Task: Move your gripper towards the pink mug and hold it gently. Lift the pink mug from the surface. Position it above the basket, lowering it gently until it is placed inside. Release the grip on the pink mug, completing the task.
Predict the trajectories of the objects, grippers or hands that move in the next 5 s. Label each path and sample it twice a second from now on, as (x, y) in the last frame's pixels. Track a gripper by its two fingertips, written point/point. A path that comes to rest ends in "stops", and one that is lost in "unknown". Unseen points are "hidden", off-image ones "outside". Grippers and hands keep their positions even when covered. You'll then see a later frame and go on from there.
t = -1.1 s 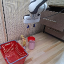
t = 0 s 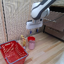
pink mug: (32, 45) (32, 45) (32, 45) (32, 45) (33, 46) (33, 44) (32, 40) (31, 36) (28, 31) (24, 27) (19, 30)
gripper: (37, 31)/(32, 33) (38, 36)/(33, 37) (39, 40)/(34, 42) (39, 44)/(34, 45) (38, 44)/(35, 45) (36, 44)/(36, 44) (36, 39)/(35, 39) (34, 34)/(34, 34) (33, 28)/(33, 28) (28, 25)/(28, 25) (22, 26)/(22, 26)

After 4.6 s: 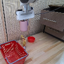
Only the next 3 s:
pink mug: (24, 26) (18, 31) (12, 37) (10, 43) (11, 50) (12, 53) (11, 55)
gripper: (27, 25)/(27, 25) (21, 26)/(21, 27) (15, 33)/(15, 33) (15, 41)/(14, 41) (15, 47)/(15, 48) (16, 51)/(15, 51) (15, 51)/(12, 52)

